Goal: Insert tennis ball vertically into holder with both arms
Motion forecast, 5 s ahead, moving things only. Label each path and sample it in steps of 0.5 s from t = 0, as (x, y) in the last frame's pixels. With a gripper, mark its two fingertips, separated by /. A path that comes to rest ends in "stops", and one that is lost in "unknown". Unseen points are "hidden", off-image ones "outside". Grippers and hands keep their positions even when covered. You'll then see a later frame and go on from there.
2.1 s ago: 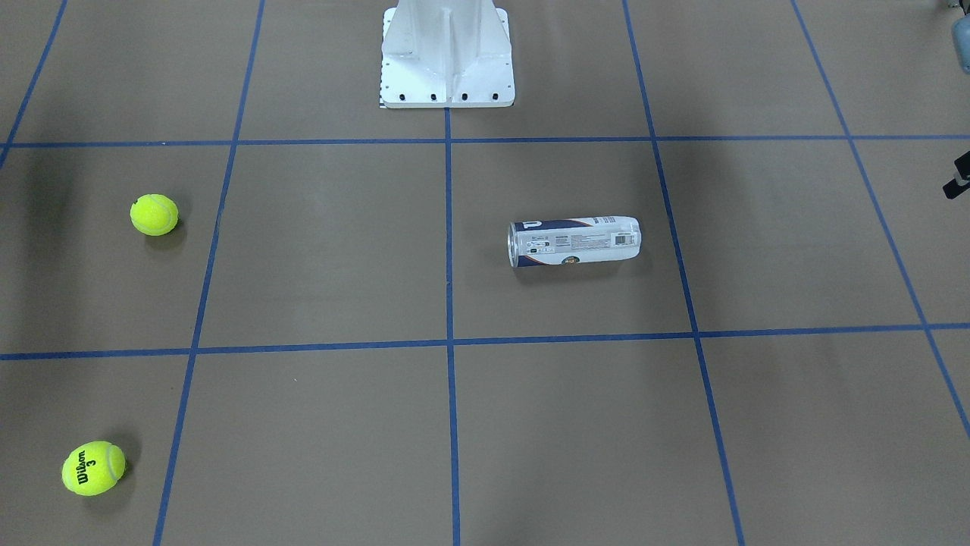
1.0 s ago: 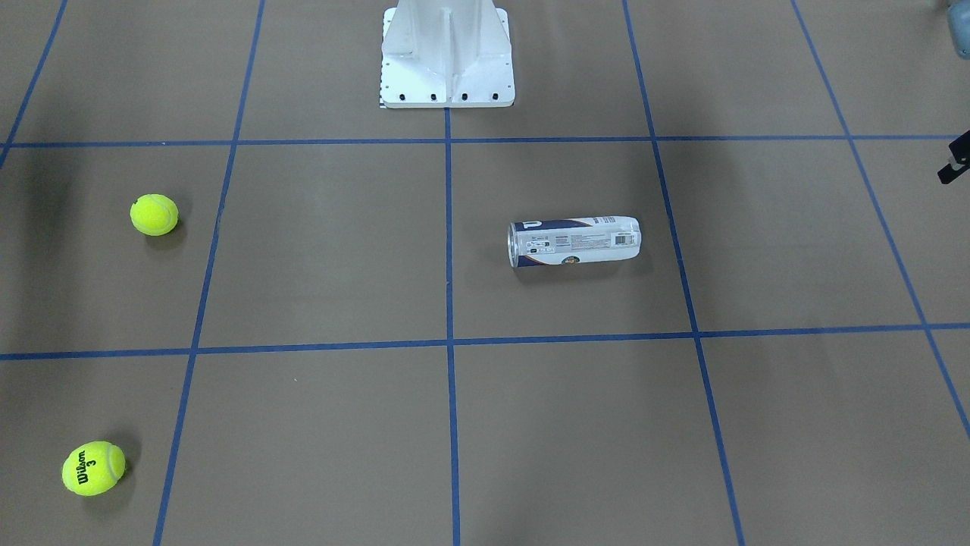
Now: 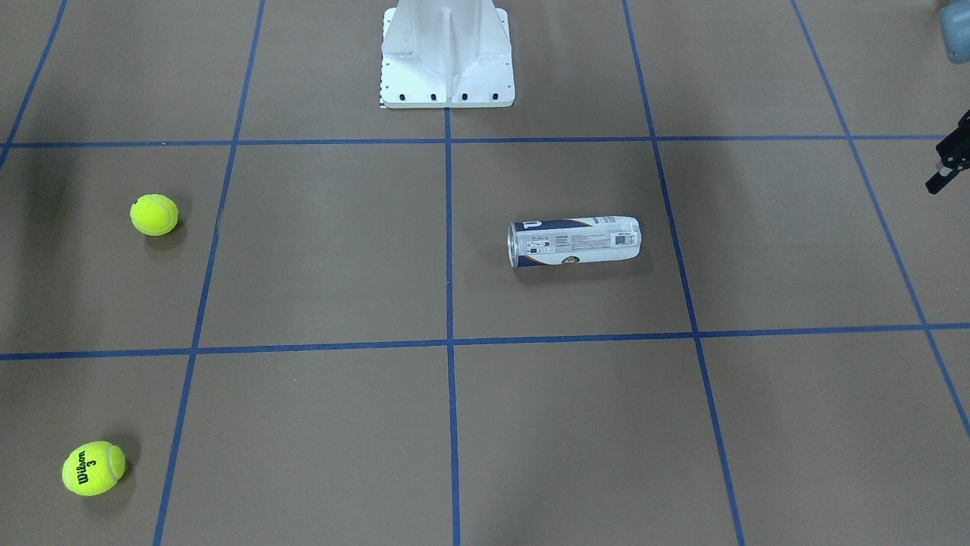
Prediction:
robot's left gripper: outside/(931, 192) (943, 238)/(878, 210) (820, 259)/(759, 219) (653, 252)/(606, 205) (568, 244)/(541, 199) (536, 257)/(517, 216) (528, 263)/(513, 222) (527, 253)/(516, 212) (521, 252)/(514, 212) (513, 258)/(508, 219) (511, 265)/(506, 226)

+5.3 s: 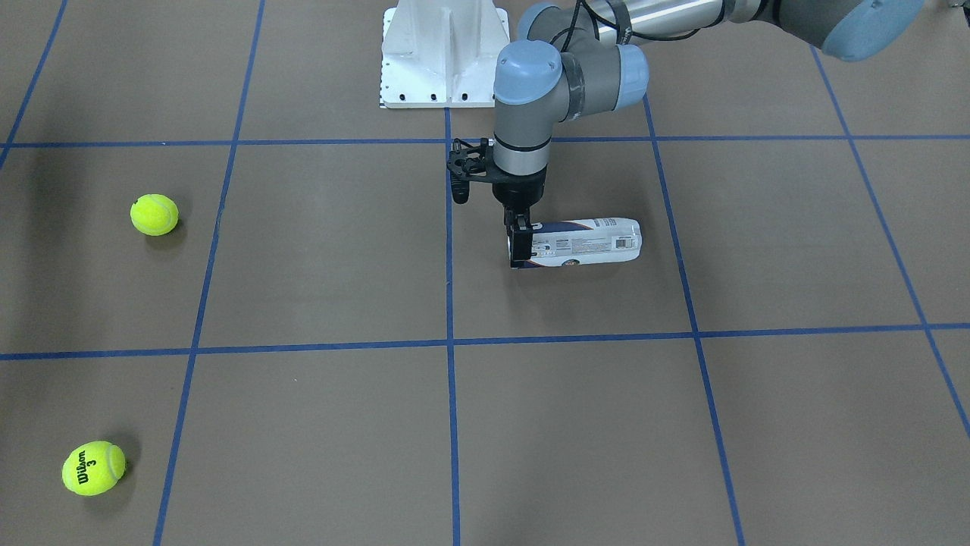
white tennis ball can: (574, 243) (574, 242) (574, 241) (565, 247) (554, 254) (540, 260) (484, 254) (455, 255) (438, 259) stops
robot's left gripper: (516, 266)/(510, 227) (521, 268)/(515, 229) (521, 271)/(515, 232) (521, 272)/(515, 235) (516, 273)/(511, 240) (488, 281)/(479, 251) (453, 267)/(425, 237) (439, 256)/(398, 223) (440, 259)/(393, 229) (443, 261)/(394, 232) (447, 267)/(401, 240)
robot's right gripper: outside outside outside outside outside outside outside outside outside (19, 240)/outside (42, 233)/outside

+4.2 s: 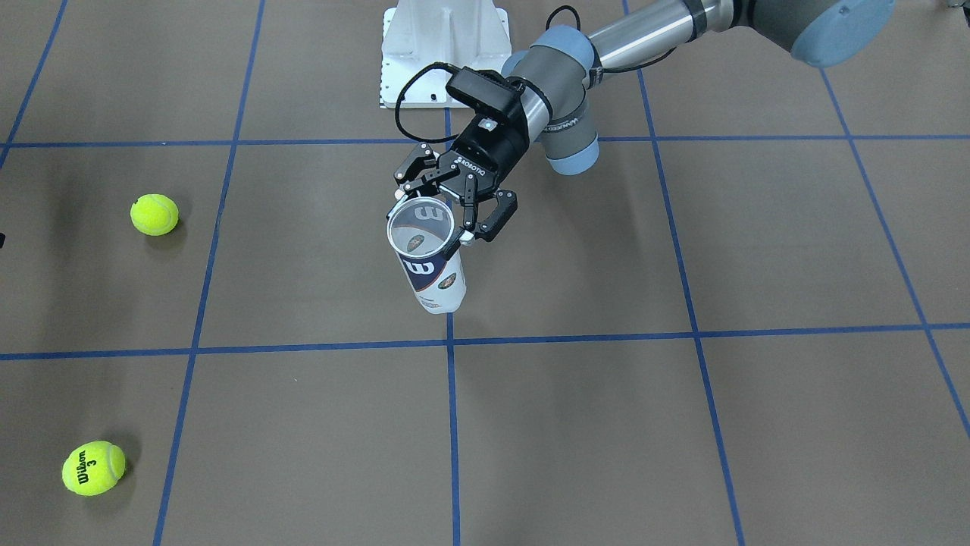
robot's left gripper: (442, 257)/(393, 227) (446, 265)/(399, 237) (447, 266)/(401, 239) (452, 263)/(407, 235) (457, 267)/(410, 236) stops
robot's right gripper: (2, 245)/outside (32, 235)/outside (47, 231)/outside (53, 230)/outside (60, 227)/outside (68, 225)/(8, 240) (71, 225)/(11, 241) (97, 223)/(39, 236) (168, 200)/(113, 210) (168, 195)/(113, 203) (180, 210)/(126, 218)

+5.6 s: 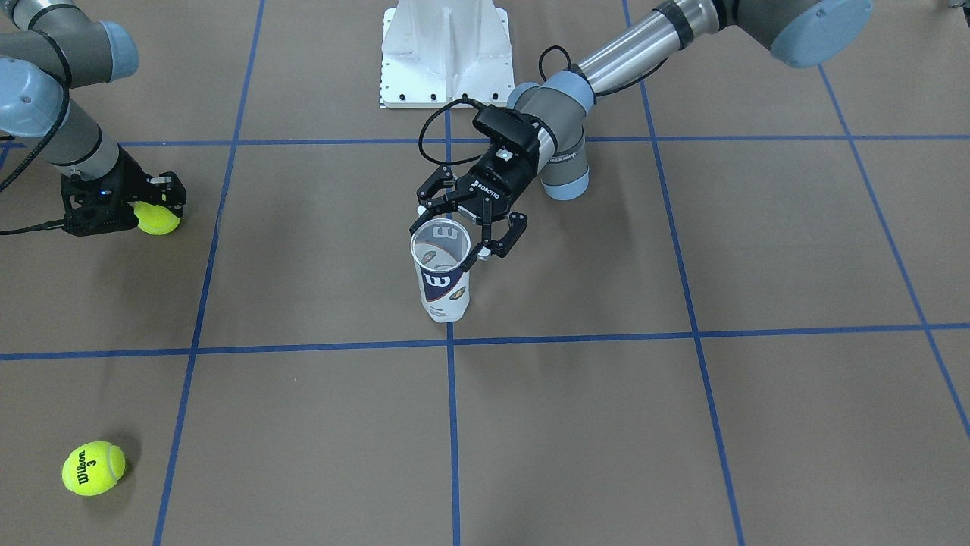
yellow tennis ball: (156, 214) (206, 217) (255, 218) (302, 216) (348, 215) (386, 217) (408, 226) (429, 236) stops
robot's right gripper: (179, 214)/(140, 220) (200, 211)/(161, 217) (288, 218)/(246, 221) (332, 207)/(286, 209) (374, 208)/(328, 208) (423, 228)/(375, 226) (450, 247)/(403, 244) (456, 242)/(409, 239) stops

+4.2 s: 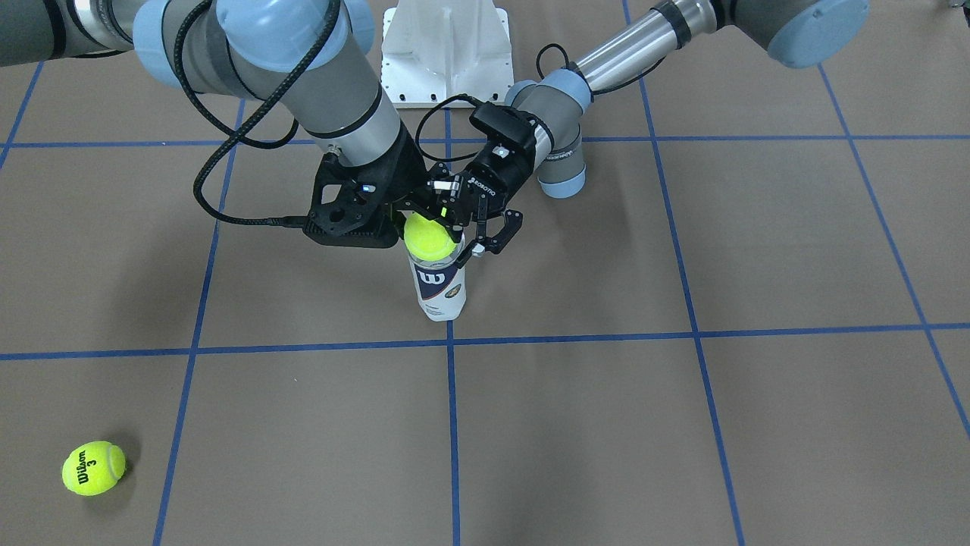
robot's right gripper: (456, 238)/(410, 236) (457, 237)/(411, 235) (464, 236)/(401, 233) (466, 233)/(402, 231) (465, 226)/(401, 225) (436, 230)/(373, 228) (376, 257)/(312, 253) (281, 309)/(215, 305) (177, 406)/(110, 392) (109, 466)/(39, 452) (113, 473)/(44, 461)

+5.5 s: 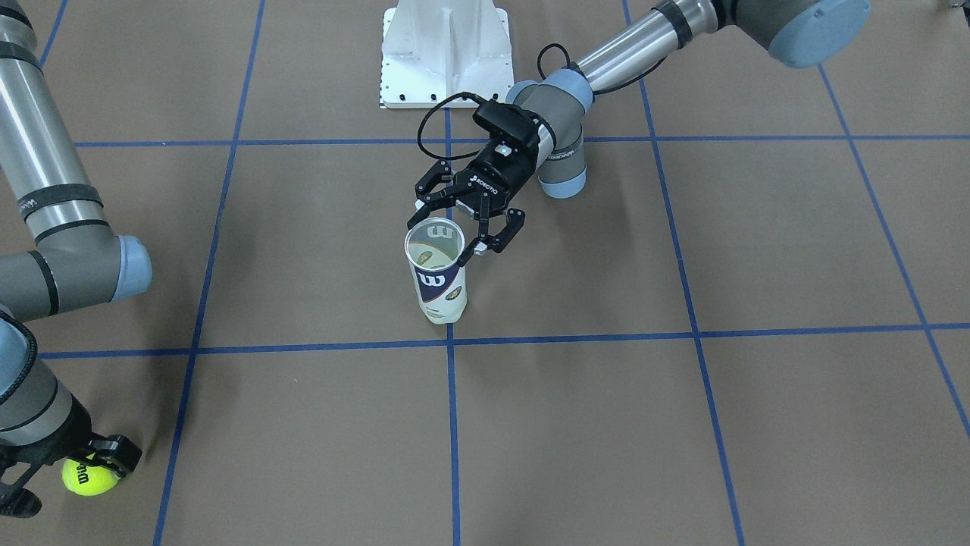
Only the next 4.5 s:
yellow Wilson tennis ball: (94, 469) (93, 469) (157, 406) (228, 337) (328, 283) (422, 232) (427, 230) (433, 228) (435, 242) (436, 264)
robot's right gripper: (122, 470)/(56, 460) (118, 469)/(69, 461) (148, 440)/(99, 431) (252, 342)/(209, 328) (379, 261)/(338, 248) (446, 237)/(404, 225) (456, 232)/(414, 221) (459, 230)/(417, 219) (459, 231)/(417, 220) (466, 231)/(407, 215)

